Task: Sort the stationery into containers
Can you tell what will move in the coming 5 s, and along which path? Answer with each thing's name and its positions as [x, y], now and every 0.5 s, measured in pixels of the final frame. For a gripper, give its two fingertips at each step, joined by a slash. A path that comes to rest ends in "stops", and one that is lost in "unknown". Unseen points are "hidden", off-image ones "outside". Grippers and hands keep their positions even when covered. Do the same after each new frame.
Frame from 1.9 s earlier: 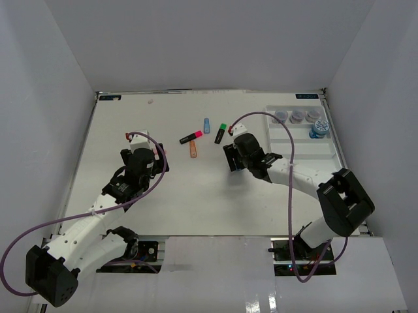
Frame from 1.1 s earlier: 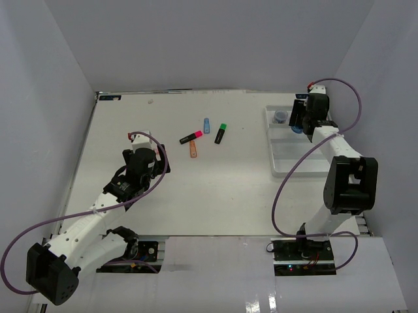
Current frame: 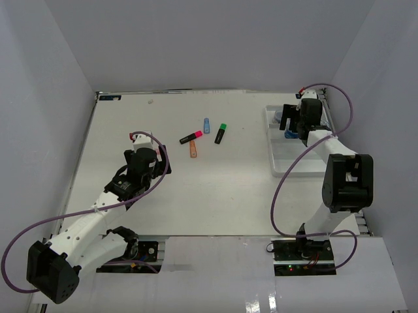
black highlighter with green cap: [221, 134] [221, 134] [221, 134] [222, 134] [249, 137] [275, 141] [302, 144] [304, 145] [301, 149] hidden hidden
robot's left gripper: [144, 163]/[166, 160] [144, 163]/[166, 160] [144, 164]/[166, 161] [145, 164]/[166, 162] [145, 164]/[167, 162] [145, 164]/[167, 162] [145, 164]/[167, 162] [146, 165]/[167, 162] [146, 165]/[168, 162] [146, 166]/[168, 163] [133, 172]/[152, 163]
robot's right gripper: [283, 123]/[304, 124] [231, 126]/[252, 123] [214, 125]/[233, 124] [216, 131]/[228, 130] [236, 145]/[241, 145] [283, 138]/[289, 141] [305, 138]/[310, 143] [309, 141]/[312, 146] [304, 142]/[308, 151] [300, 131]/[312, 144] [269, 147]/[286, 151]

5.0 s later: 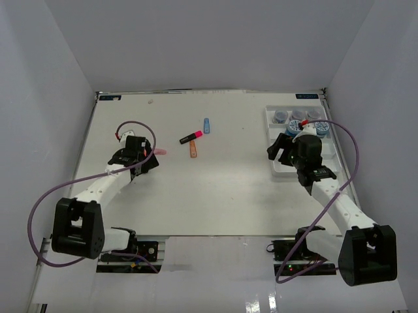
black highlighter with orange cap: [146, 161] [147, 162] [147, 163] [164, 162] [192, 157] [204, 155] [203, 154] [223, 150] [261, 143] [280, 145] [286, 149]
robot's left gripper: [133, 172]/[152, 163] [138, 167]/[155, 160] [143, 166]/[150, 163] [152, 167]/[158, 165] [190, 166]/[195, 168] [199, 162]/[204, 166] [200, 159]/[204, 163] [200, 159]/[205, 164] [185, 153]/[204, 163] [174, 153]/[194, 159] [173, 152]/[193, 158]
robot's right gripper: [269, 149]/[286, 153] [268, 158]/[285, 160] [269, 159]/[286, 161] [265, 159]/[282, 160] [237, 156]/[251, 151] [210, 156]/[222, 150] [201, 153]/[209, 150] [203, 153]/[205, 152] [260, 138]/[263, 139] [296, 142]/[298, 143] [289, 142]/[296, 147]

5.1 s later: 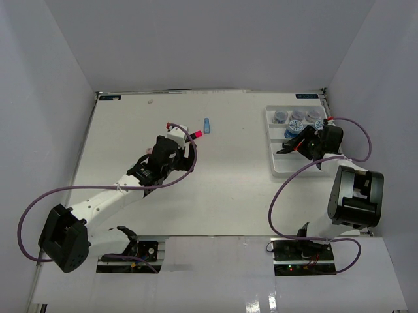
black highlighter with pink cap: [191, 138] [191, 138] [191, 138] [191, 138] [191, 138] [191, 137] [187, 131] [185, 128] [201, 148] [213, 163] [211, 164]
robot's left gripper: [173, 152]/[193, 158] [172, 153]/[193, 158] [170, 138]/[189, 140] [180, 134]/[195, 140] [186, 133]/[199, 139] [188, 134]/[196, 138] [186, 134]/[191, 136] [182, 118]/[188, 121] [206, 154]/[211, 159] [210, 160]/[214, 166] [210, 156]/[214, 162]
robot's right gripper: [289, 141]/[298, 148] [301, 132]/[319, 141] [292, 134]/[312, 140] [278, 138]/[297, 140] [274, 140]/[293, 141] [273, 142]/[292, 143] [271, 144]/[290, 145] [255, 146]/[272, 143] [228, 149]/[244, 143] [214, 150]/[228, 145] [210, 153]/[219, 148]

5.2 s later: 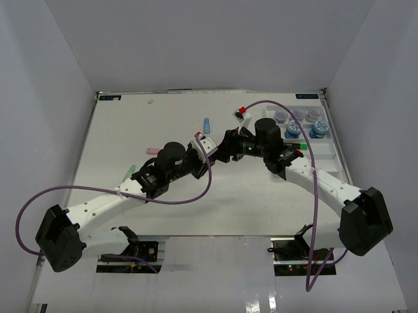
black highlighter with pink cap: [210, 164] [213, 162] [237, 153] [284, 143] [285, 147] [286, 150] [287, 151] [287, 151] [287, 151] [287, 151] hidden
translucent green correction tape: [130, 174] [130, 174] [130, 174] hidden hidden hidden hidden [130, 174] [130, 174] [143, 175] [160, 177]
robot's left gripper: [210, 156]/[215, 162] [210, 158]/[214, 164] [200, 149]/[216, 166] [177, 143]/[197, 151] [169, 143]/[190, 147] [167, 141]/[188, 145] [158, 139]/[180, 140] [119, 164]/[138, 155] [121, 176]/[140, 169] [132, 173]/[143, 170] [157, 177]/[162, 175]
robot's right gripper: [209, 154]/[217, 150] [212, 153]/[214, 152] [238, 142]/[241, 142] [290, 136]/[293, 137] [290, 140]/[293, 142] [295, 138]/[312, 146] [311, 122]/[333, 129] [293, 131]/[314, 133] [278, 144]/[299, 141] [275, 145]/[297, 142] [270, 148]/[291, 144]

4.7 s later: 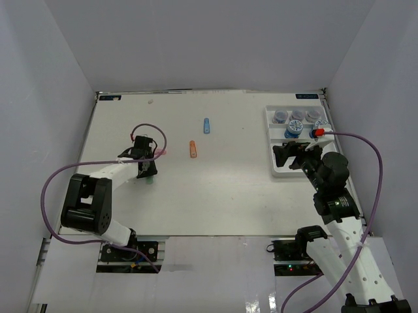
translucent green correction tape: [149, 175] [169, 175] [199, 160] [205, 161] [207, 162] [209, 163] [254, 158] [285, 161] [290, 167] [288, 169] [288, 170]
robot's left gripper: [145, 175]/[153, 173] [167, 175]/[172, 174] [201, 157]/[206, 160] [206, 160]/[209, 165] [207, 160]/[211, 165] [208, 161]/[211, 167] [198, 153]/[213, 169] [183, 153]/[202, 162] [163, 150]/[184, 151] [155, 149]/[175, 150] [148, 137]/[166, 144]
robot's right gripper: [274, 146]/[296, 143] [261, 154]/[280, 148] [229, 162]/[244, 157] [211, 159]/[224, 154] [207, 157]/[216, 154] [209, 157]/[211, 157] [252, 148]/[255, 148] [295, 157]/[297, 158] [290, 159]/[302, 166] [291, 146]/[309, 153] [273, 149]/[289, 151]

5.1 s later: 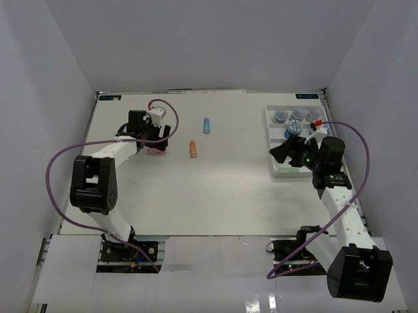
translucent pink correction tape: [156, 151] [156, 151] [157, 154] [158, 157] [157, 158] hidden [196, 165] [202, 167] [201, 166] [202, 166] [221, 162]
robot's left gripper: [150, 138]/[167, 144] [153, 146]/[168, 151] [151, 156]/[166, 159] [152, 160]/[164, 161] [154, 160]/[164, 162] [163, 162]/[168, 163] [194, 168]/[198, 172] [197, 169]/[201, 174] [196, 167]/[200, 171] [195, 167]/[200, 172] [186, 159]/[202, 173]
robot's right gripper: [271, 150]/[286, 152] [269, 152]/[284, 154] [269, 153]/[284, 155] [268, 154]/[283, 155] [268, 154]/[283, 154] [264, 157]/[278, 157] [234, 163]/[246, 160] [205, 152]/[217, 149] [199, 161]/[207, 159] [200, 162]/[202, 161] [243, 152]/[244, 153]

